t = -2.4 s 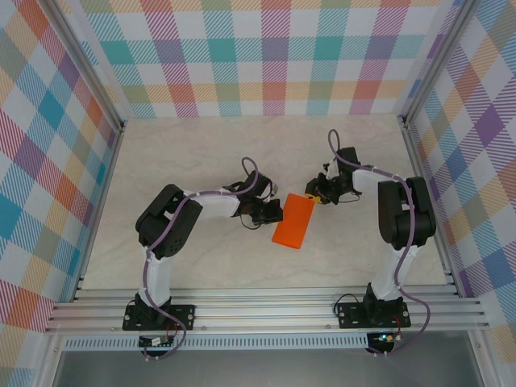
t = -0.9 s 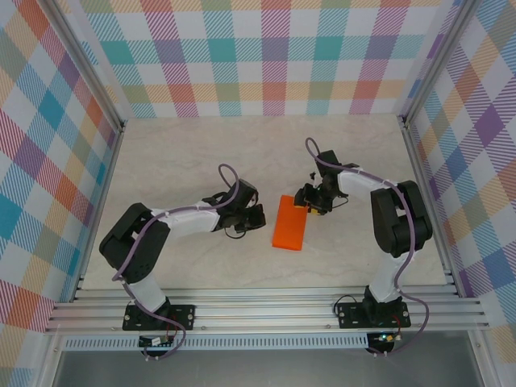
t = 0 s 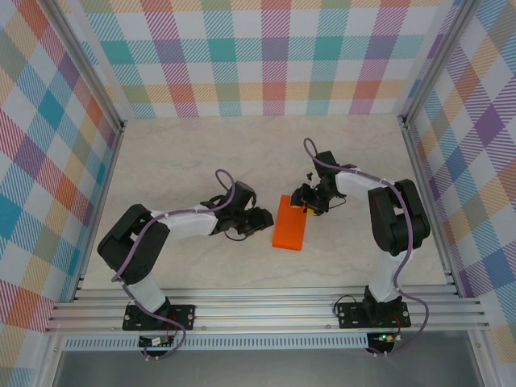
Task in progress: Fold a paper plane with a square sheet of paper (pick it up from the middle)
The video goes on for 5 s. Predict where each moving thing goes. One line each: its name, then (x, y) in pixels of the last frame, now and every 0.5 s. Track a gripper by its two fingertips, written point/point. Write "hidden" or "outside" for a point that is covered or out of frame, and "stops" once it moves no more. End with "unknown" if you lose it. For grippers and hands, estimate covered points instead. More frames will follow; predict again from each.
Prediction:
orange folded paper: (290, 223) (290, 222) (290, 222) (283, 218) (273, 214) (267, 213) stops
robot's left gripper: (264, 227)/(272, 224) (268, 235)/(276, 231) (278, 231)/(283, 228) (283, 227)/(283, 227) (271, 212)/(271, 212) (262, 214)/(262, 214) (267, 219)/(268, 219) (264, 220)/(272, 217) (261, 212)/(268, 208) (264, 208)/(268, 206) (264, 208)/(268, 206)
robot's right gripper: (292, 206)/(303, 211) (300, 203)/(312, 207) (304, 212)/(316, 216) (305, 213)/(318, 218) (307, 207)/(319, 212) (306, 206)/(319, 212) (301, 210)/(314, 216) (287, 218)/(302, 221) (268, 234)/(283, 230) (252, 238)/(269, 228) (258, 235)/(269, 228)

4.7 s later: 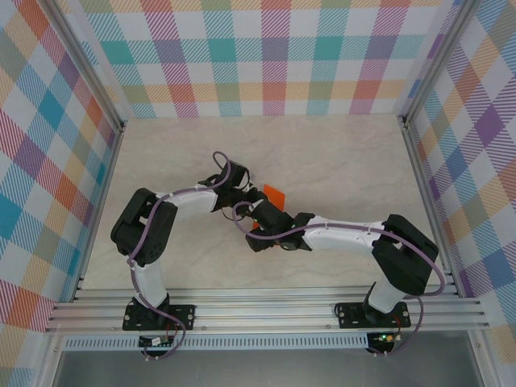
robot's left gripper: (264, 208)/(269, 206) (264, 208)/(268, 206) (264, 209)/(268, 206) (259, 211)/(266, 207) (247, 210)/(256, 206) (246, 210)/(253, 206) (252, 213)/(259, 210) (261, 215)/(265, 212) (267, 217)/(271, 215) stops
robot's right gripper: (253, 238)/(269, 228) (259, 235)/(270, 228) (263, 233)/(267, 230) (260, 234)/(262, 233) (261, 229)/(263, 228) (269, 228)/(271, 227) (273, 226)/(275, 225) (275, 223)/(278, 223) stops

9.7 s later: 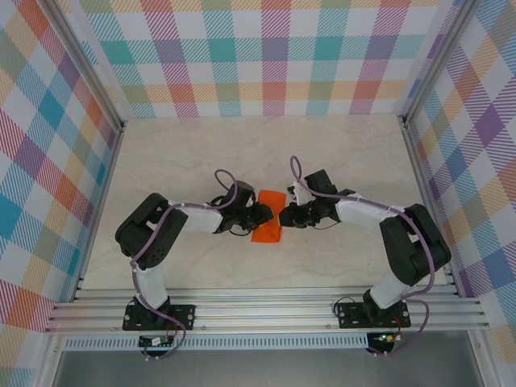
robot's right gripper: (278, 223)/(280, 224) (270, 230)/(272, 231) (273, 236)/(276, 236) (277, 240)/(280, 240) (271, 236)/(274, 237) (275, 243)/(277, 244) (280, 242)/(283, 243) (275, 236)/(277, 237) stops

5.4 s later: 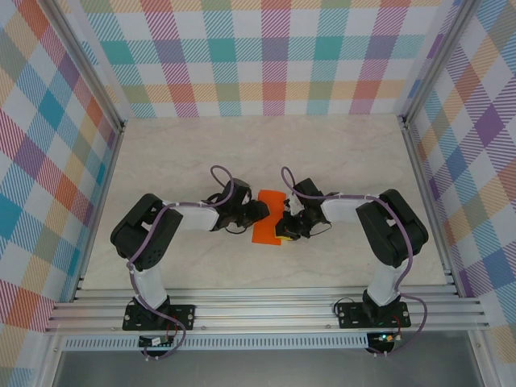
robot's left gripper: (260, 216)/(267, 213) (247, 211)/(255, 208) (263, 212)/(267, 210) (266, 218)/(268, 217) (266, 218)/(268, 217) (266, 218)/(267, 217) (266, 218)/(267, 217) (266, 218)/(267, 217) (266, 218)/(267, 217) (266, 218)/(267, 217) (269, 220)/(273, 218)
robot's right gripper: (276, 237)/(278, 238) (276, 237)/(277, 238) (276, 237)/(277, 237) (275, 236)/(277, 237) (267, 229)/(269, 230) (267, 231)/(269, 232) (272, 237)/(274, 238) (278, 244)/(281, 245) (274, 234)/(277, 235) (275, 239)/(278, 239) (275, 238)/(277, 239)

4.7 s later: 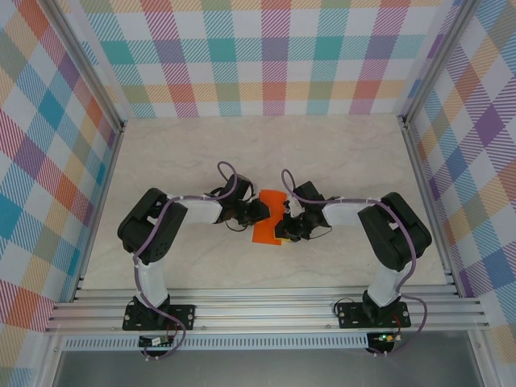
orange folded paper: (269, 217) (269, 217) (269, 217) (269, 217) (270, 217) (270, 217) (269, 218) (269, 218) (269, 217) (285, 213) (301, 209)
robot's left gripper: (266, 218)/(269, 217) (271, 224)/(275, 221) (270, 226)/(274, 224) (258, 216)/(262, 213) (255, 209)/(261, 206) (264, 217)/(267, 216) (264, 221)/(267, 220) (264, 221)/(266, 220) (264, 222)/(266, 221) (264, 222)/(266, 221) (257, 216)/(260, 214)
robot's right gripper: (275, 239)/(277, 239) (275, 238)/(277, 239) (275, 238)/(277, 239) (276, 239)/(278, 239) (274, 234)/(280, 236) (276, 228)/(286, 231) (275, 228)/(285, 232) (276, 228)/(284, 231) (273, 226)/(280, 229) (274, 227)/(279, 229) (281, 225)/(282, 225)

